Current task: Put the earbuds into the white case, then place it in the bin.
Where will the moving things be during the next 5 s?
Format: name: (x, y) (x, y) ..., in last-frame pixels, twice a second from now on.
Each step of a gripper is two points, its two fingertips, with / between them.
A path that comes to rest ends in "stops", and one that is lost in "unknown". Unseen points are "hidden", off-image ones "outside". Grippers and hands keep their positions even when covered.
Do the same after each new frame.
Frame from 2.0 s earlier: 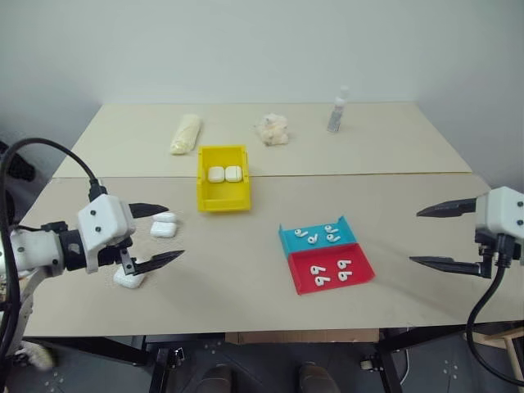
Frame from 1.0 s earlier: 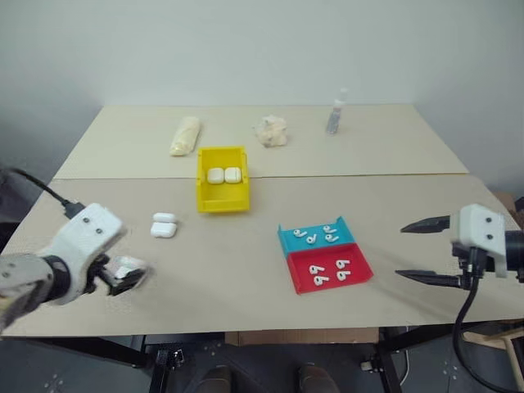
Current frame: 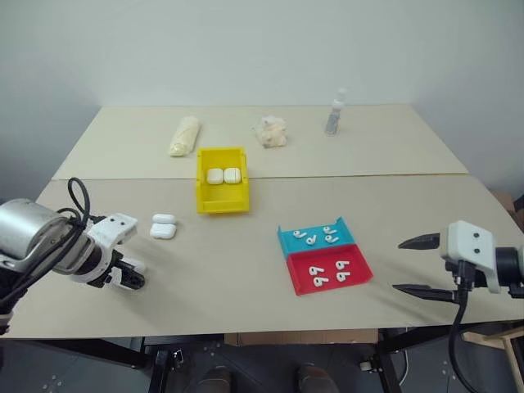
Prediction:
white earbud charging case: (132, 273) (133, 273) (135, 272) (162, 255) (224, 214) (240, 226) (246, 230) (246, 231) stops
left gripper: (121, 260)/(143, 283) (127, 264)/(150, 284) (128, 266)/(151, 282) (153, 248)/(175, 266) (216, 206)/(241, 229) (233, 217)/(257, 240) (239, 222)/(263, 244) (238, 223)/(263, 245) stops
right gripper: (398, 246)/(392, 286) (402, 248)/(396, 287) (403, 247)/(397, 287) (398, 241)/(396, 282) (386, 228)/(395, 271) (358, 243)/(367, 277) (344, 252)/(352, 280) (341, 259)/(347, 281) (337, 267)/(343, 283) (338, 268)/(343, 282) (339, 273)/(341, 280)

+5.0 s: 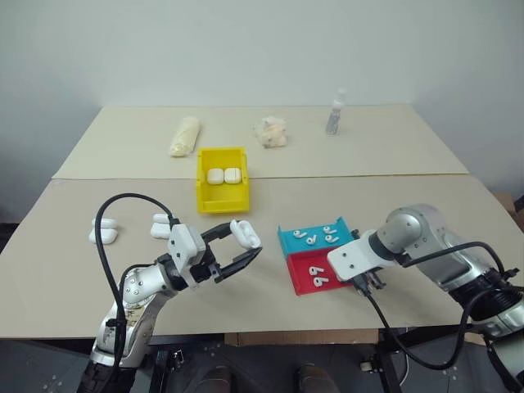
white earbud charging case: (245, 235) (245, 235) (258, 223) (281, 223) (282, 227) (282, 228) (281, 230) (218, 251) (222, 254) (221, 259) (222, 260)
white earbud: (344, 276) (344, 276) (327, 206) (304, 174) (284, 209) (283, 211) (283, 219) (219, 243) (222, 245) (221, 250) (222, 251)
left gripper: (237, 226)/(262, 248) (237, 226)/(262, 248) (249, 214)/(278, 240) (274, 209)/(299, 245) (274, 213)/(300, 249) (274, 214)/(300, 251) (274, 216)/(299, 252) (213, 241)/(232, 267) (215, 243)/(237, 269) (215, 249)/(236, 273) (215, 251)/(237, 275)
right gripper: (339, 273)/(341, 280) (339, 273)/(341, 280) (325, 201)/(323, 214) (298, 168)/(296, 184) (280, 201)/(280, 217) (278, 204)/(279, 219) (280, 204)/(282, 233) (310, 201)/(315, 222) (291, 213)/(296, 231) (289, 224)/(294, 238) (289, 227)/(293, 238)

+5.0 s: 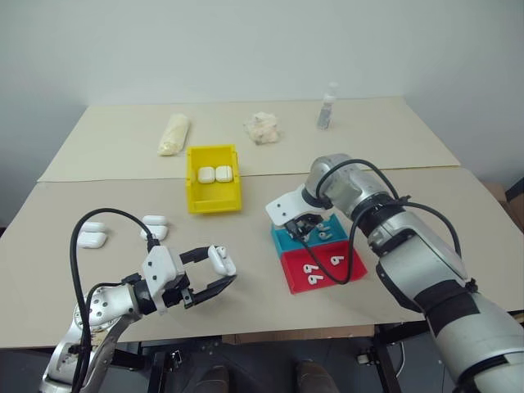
white earbud charging case: (222, 260) (224, 260) (224, 259) (234, 245) (272, 223) (296, 206) (299, 203) (299, 203) (288, 210) (259, 229) (251, 237)
white earbud: (222, 251) (224, 251) (224, 250) (234, 235) (273, 213) (297, 195) (300, 192) (301, 192) (290, 200) (260, 220) (251, 228)
white earbud: (293, 234) (293, 234) (293, 234) (289, 197) (318, 163) (318, 176) (310, 198) (322, 256) (340, 337) hidden hidden
left gripper: (215, 251)/(237, 275) (217, 250)/(238, 274) (218, 249)/(239, 273) (228, 234)/(251, 260) (265, 211)/(289, 244) (288, 193)/(314, 229) (290, 190)/(317, 226) (290, 190)/(317, 226) (280, 198)/(304, 231) (254, 216)/(272, 245) (246, 225)/(263, 254)
right gripper: (289, 227)/(293, 238) (290, 230)/(292, 237) (290, 230)/(292, 237) (288, 192)/(289, 203) (318, 157)/(312, 171) (319, 168)/(311, 183) (311, 191)/(304, 207) (310, 194)/(302, 215) (314, 197)/(307, 221) (324, 205)/(320, 227) (309, 210)/(319, 231)

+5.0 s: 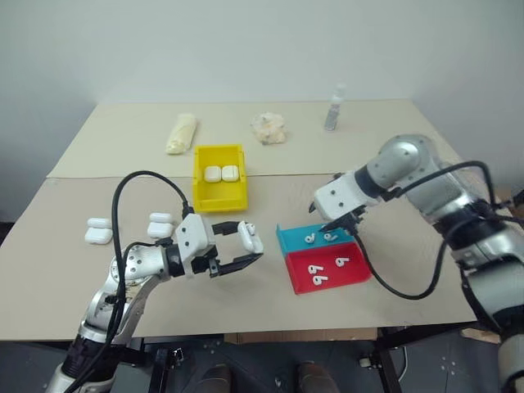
white earbud charging case: (251, 237) (247, 243) (245, 246) (244, 246) (244, 246) (247, 242) (266, 222) (306, 204) (312, 197) stops
white earbud: (251, 228) (247, 234) (245, 237) (244, 237) (244, 237) (247, 233) (266, 212) (308, 193) (314, 186) stops
white earbud: (310, 238) (306, 237) hidden hidden hidden hidden (311, 186) (348, 157) (329, 190) (322, 196) (319, 203)
left gripper: (246, 225)/(263, 254) (242, 232)/(260, 259) (239, 236)/(258, 261) (239, 236)/(258, 261) (239, 236)/(257, 262) (242, 231)/(260, 258) (259, 210)/(281, 239) (298, 191)/(323, 225) (304, 186)/(330, 220) stops
right gripper: (309, 210)/(319, 231) (298, 225)/(313, 239) (298, 233)/(313, 242) (301, 235)/(311, 241) (302, 236)/(309, 241) (302, 226)/(308, 232) (308, 182)/(310, 193) (348, 148)/(342, 165) (329, 181)/(322, 196) (323, 188)/(315, 204) (320, 190)/(311, 212)

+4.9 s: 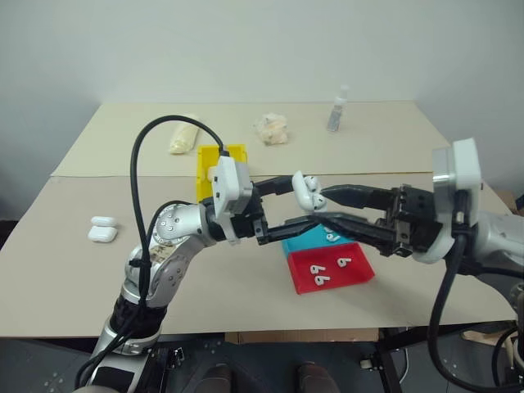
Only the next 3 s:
white earbud charging case: (309, 192) (313, 203) (320, 205) (319, 195) (257, 152) hidden (228, 190)
white earbud: (311, 183) (316, 195) hidden hidden hidden hidden hidden
left gripper: (301, 182)/(326, 217) (307, 193)/(329, 225) (315, 195)/(331, 229) (313, 183)/(330, 214) (247, 146)/(267, 160) (224, 165)/(250, 165) (226, 169)/(252, 187)
right gripper: (320, 192)/(309, 216) (321, 181)/(317, 196) (307, 204)/(306, 211) (316, 198)/(315, 202) (341, 190)/(341, 193) (345, 200)/(345, 203) (365, 223)/(364, 225)

